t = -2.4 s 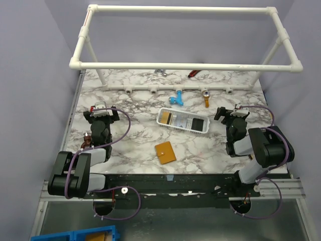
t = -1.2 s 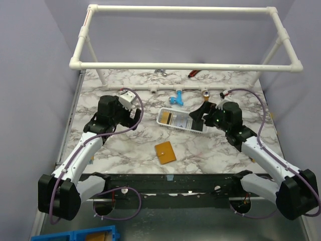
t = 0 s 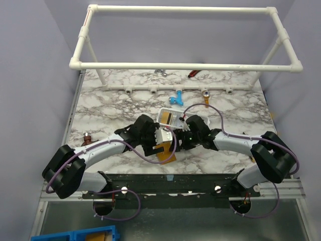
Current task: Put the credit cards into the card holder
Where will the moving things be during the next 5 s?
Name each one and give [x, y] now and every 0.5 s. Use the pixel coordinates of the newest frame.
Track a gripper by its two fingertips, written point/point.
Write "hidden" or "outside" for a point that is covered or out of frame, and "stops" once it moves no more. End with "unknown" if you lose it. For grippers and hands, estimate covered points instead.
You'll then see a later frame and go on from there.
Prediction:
robot's left gripper: [154, 135]/[157, 151] [160, 140]/[160, 152] [160, 142]/[160, 148] [160, 139]/[161, 149] [164, 141]/[164, 154] [166, 143]/[165, 153] [166, 147]/[166, 147] [163, 144]/[164, 147] [159, 147]/[161, 153] [162, 146]/[164, 152] [168, 141]/[171, 148]
robot's right gripper: [170, 150]/[180, 148] [168, 149]/[175, 148] [172, 153]/[174, 152] [172, 151]/[172, 151] [173, 150]/[176, 149] [173, 147]/[179, 146] [173, 146]/[180, 145] [172, 142]/[180, 142] [170, 139]/[177, 138] [174, 145]/[176, 145] [179, 147]/[179, 147]

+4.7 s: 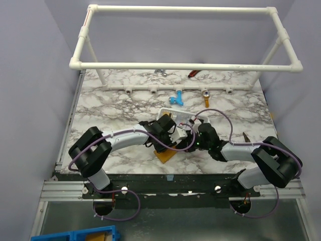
orange leather card holder: [167, 152] [172, 150] [179, 147] [180, 144] [180, 141] [180, 142] [180, 143] [178, 143] stops
robot's left gripper: [163, 146]/[164, 151] [164, 135]/[171, 146] [163, 142]/[172, 149] [166, 142]/[175, 149] [172, 137]/[179, 150] [173, 133]/[177, 145] [170, 135]/[172, 140] [164, 135]/[169, 141] [166, 138]/[171, 142] [163, 138]/[168, 141] [164, 139]/[168, 141]
robot's right gripper: [176, 147]/[176, 147] [184, 145]/[184, 145] [189, 144]/[189, 144] [188, 140]/[188, 140] [184, 135]/[184, 135] [187, 141]/[187, 141] [183, 139]/[189, 140] [178, 140]/[187, 140] [175, 138]/[181, 137] [178, 141]/[185, 140] [176, 138]/[185, 137]

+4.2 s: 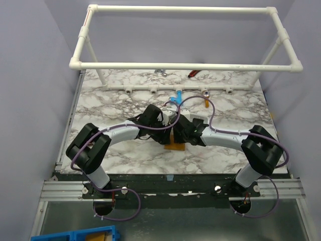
orange leather card holder: [175, 143] [176, 143] [177, 144] [179, 145] [181, 147] [180, 145] [180, 145] [182, 147] stops
robot's left gripper: [165, 138]/[170, 142] [164, 139]/[168, 141] [164, 138]/[168, 141] [166, 138]/[170, 142] [167, 137]/[171, 142] [166, 130]/[171, 135] [167, 130]/[172, 137] [161, 111]/[167, 119] [151, 106]/[157, 111] stops
robot's right gripper: [175, 138]/[181, 137] [179, 139]/[187, 138] [176, 141]/[185, 140] [180, 141]/[180, 141] [182, 143]/[182, 143] [185, 136]/[185, 136] [185, 139]/[185, 139] [181, 130]/[191, 132] [165, 119]/[174, 119] [163, 117]/[173, 118] [167, 117]/[170, 117]

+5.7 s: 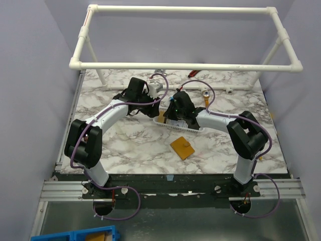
white plastic basket: [180, 119] [180, 119] [179, 119] [181, 122] [183, 127] stops
gold credit card: [162, 117] [162, 117] [162, 117] [164, 120] [167, 125] [168, 126] [167, 125] stops
silver credit card: [178, 120] [178, 120] [178, 120] hidden hidden [183, 128] stops
black credit card: [194, 124] [194, 124] [194, 124] hidden hidden [200, 131] [199, 130] [199, 130] stops
robot's left gripper: [152, 109]/[158, 114] [152, 110]/[159, 113] [154, 111]/[159, 112] [154, 114]/[158, 116] [156, 124]/[160, 127] [157, 121]/[163, 124] [159, 123]/[162, 124] stops
robot's right gripper: [164, 115]/[164, 115] [162, 115]/[169, 117] [164, 117]/[170, 118] [165, 121]/[171, 122] [170, 128]/[176, 130] [168, 125]/[176, 127] [164, 124]/[175, 126] [168, 125]/[173, 126] [169, 123]/[172, 124] [166, 121]/[170, 122] [162, 125]/[166, 126]

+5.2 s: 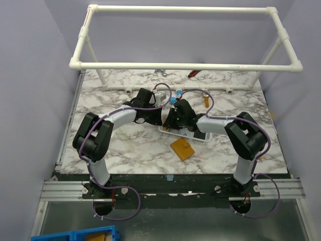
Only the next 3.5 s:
robot's left gripper: [160, 123]/[162, 124] [159, 119]/[163, 121] [159, 115]/[164, 117] [159, 115]/[164, 117] [159, 115]/[164, 117] [159, 115]/[164, 117] [159, 114]/[165, 116] [167, 112]/[172, 119]
robot's right gripper: [163, 126]/[166, 126] [168, 125]/[169, 125] [167, 126]/[169, 126] [167, 125]/[168, 126] [167, 124]/[168, 124] [171, 124]/[171, 124] [176, 121]/[176, 121] [169, 127]/[169, 127]

